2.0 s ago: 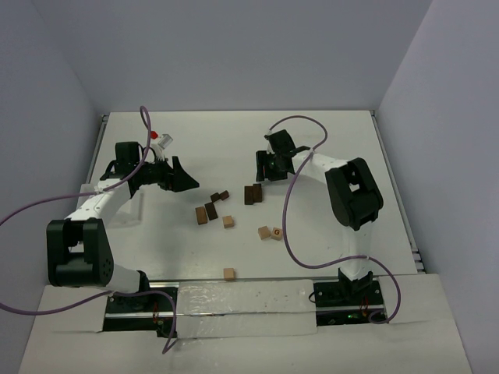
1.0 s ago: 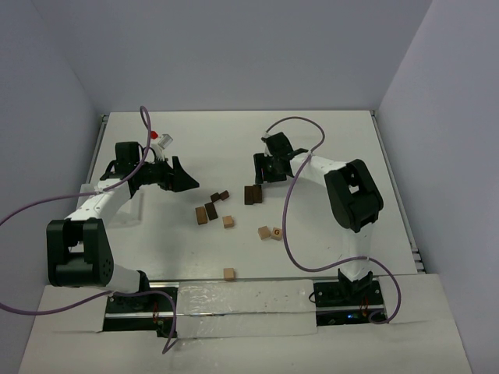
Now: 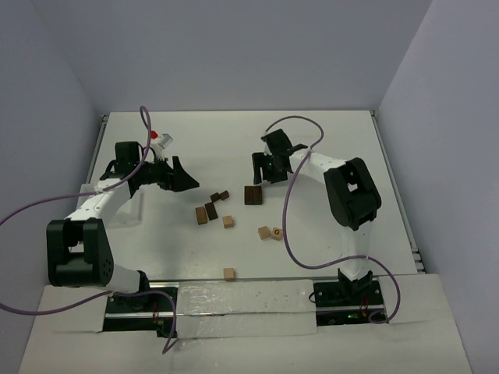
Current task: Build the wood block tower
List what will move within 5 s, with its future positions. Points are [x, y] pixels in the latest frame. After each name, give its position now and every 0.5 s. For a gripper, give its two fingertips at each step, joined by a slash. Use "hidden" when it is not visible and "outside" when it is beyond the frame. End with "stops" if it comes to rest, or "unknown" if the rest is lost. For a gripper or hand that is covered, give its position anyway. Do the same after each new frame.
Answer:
robot's left gripper: [187, 180]/[199, 183] [179, 166]/[193, 175] [179, 197]/[186, 213] [188, 207]/[194, 222] [197, 212]/[201, 225] [200, 210]/[205, 221] [201, 199]/[207, 215] [204, 205]/[201, 225] [207, 204]/[203, 224] [211, 203]/[207, 223] [214, 201]/[209, 221]
robot's right gripper: [255, 183]/[272, 181] [272, 141]/[293, 143] [291, 145]/[315, 143] [294, 166]/[317, 163] [291, 171]/[313, 168] [290, 171]/[312, 168] [289, 174]/[310, 171] stops

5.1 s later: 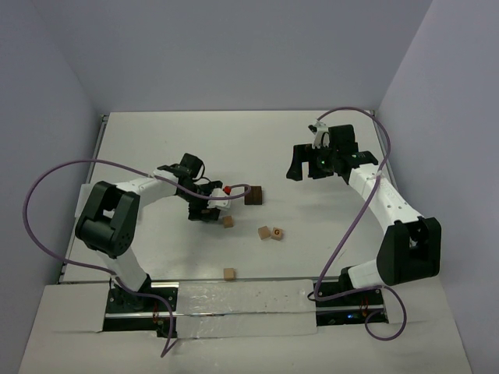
medium brown rectangular block: [205, 213] [204, 213] [203, 212] [203, 211] [209, 197] [225, 162] [249, 159] [277, 182] [287, 192] stops
robot's left gripper: [214, 201]/[209, 221] [212, 204]/[207, 224] [210, 203]/[205, 223] [208, 205]/[205, 220] [206, 199]/[205, 215] [220, 163]/[233, 170] [253, 150]/[269, 150] [277, 179]/[294, 182] [280, 189]/[296, 192] stops
robot's right gripper: [288, 175]/[309, 172] [287, 175]/[308, 172] [287, 175]/[308, 172] [287, 175]/[308, 173] [288, 175]/[308, 172] [293, 168]/[314, 165] [323, 153]/[347, 154] [334, 161]/[358, 162] [333, 163]/[357, 161] stops

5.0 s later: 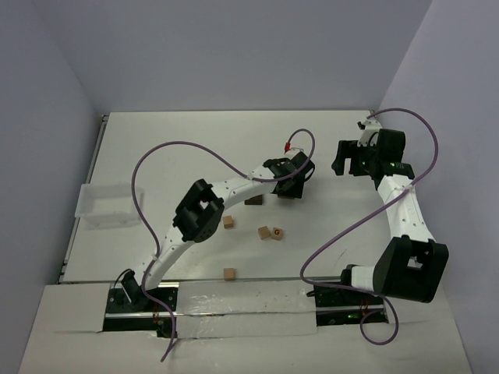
medium brown rectangular block: [286, 195] hidden [253, 182] [253, 186] stops
robot's left gripper: [279, 192]/[294, 195] [257, 168]/[274, 168] [242, 176]/[259, 176] [244, 185]/[261, 185] [244, 186]/[260, 187] [244, 187]/[260, 188] [241, 186]/[265, 188] [227, 171]/[248, 183] [208, 201]/[211, 222] [217, 200]/[216, 222] [218, 204]/[216, 226]
robot's right gripper: [333, 165]/[356, 164] [331, 165]/[353, 165] [321, 163]/[343, 164] [319, 163]/[341, 165] [319, 163]/[340, 165] stops

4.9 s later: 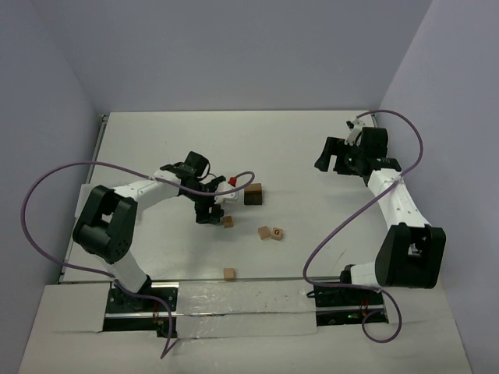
dark brown rectangular block: [216, 213] [216, 213] [215, 213] [244, 197] [245, 205] [249, 198] [253, 197] stops
robot's left gripper: [218, 201]/[217, 223] [218, 205]/[216, 225] [215, 209]/[215, 225] [237, 191]/[250, 201] [237, 204]/[254, 206] [240, 199]/[257, 199] [245, 195]/[262, 195] stops

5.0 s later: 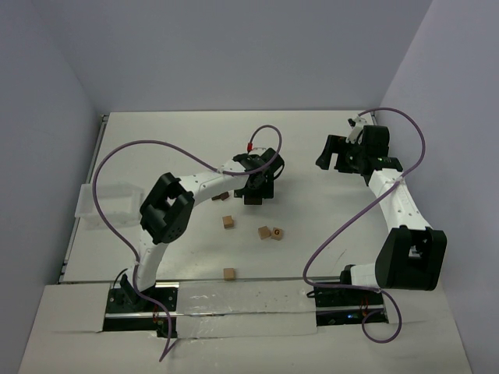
robot's left gripper: [242, 196]/[264, 197] [243, 182]/[268, 187] [195, 173]/[210, 183] [197, 178]/[210, 185] [197, 175]/[210, 181] stops
robot's right gripper: [316, 162]/[338, 164] [308, 165]/[330, 164] [287, 205]/[298, 189] [284, 245]/[285, 227] [280, 241]/[281, 228] [278, 237]/[277, 228] [273, 236]/[271, 226] [271, 238]/[269, 229] [269, 238]/[267, 226] stops

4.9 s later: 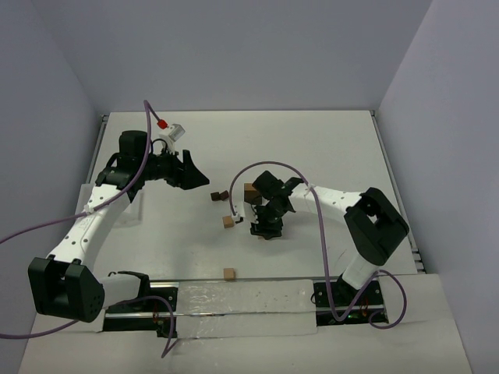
plain light wood cube: [263, 233] [262, 232] [258, 226] [254, 210] [251, 191] [249, 183] stops
robot's left gripper: [196, 175]/[209, 180] [196, 174]/[209, 180] [196, 174]/[209, 180] [187, 169]/[202, 173] [185, 168]/[199, 172] stops
robot's right gripper: [266, 239]/[263, 227] [265, 237]/[263, 228] [262, 230]/[261, 222] [259, 217]/[258, 208] [258, 190]/[257, 181] [253, 184]/[253, 176] stops

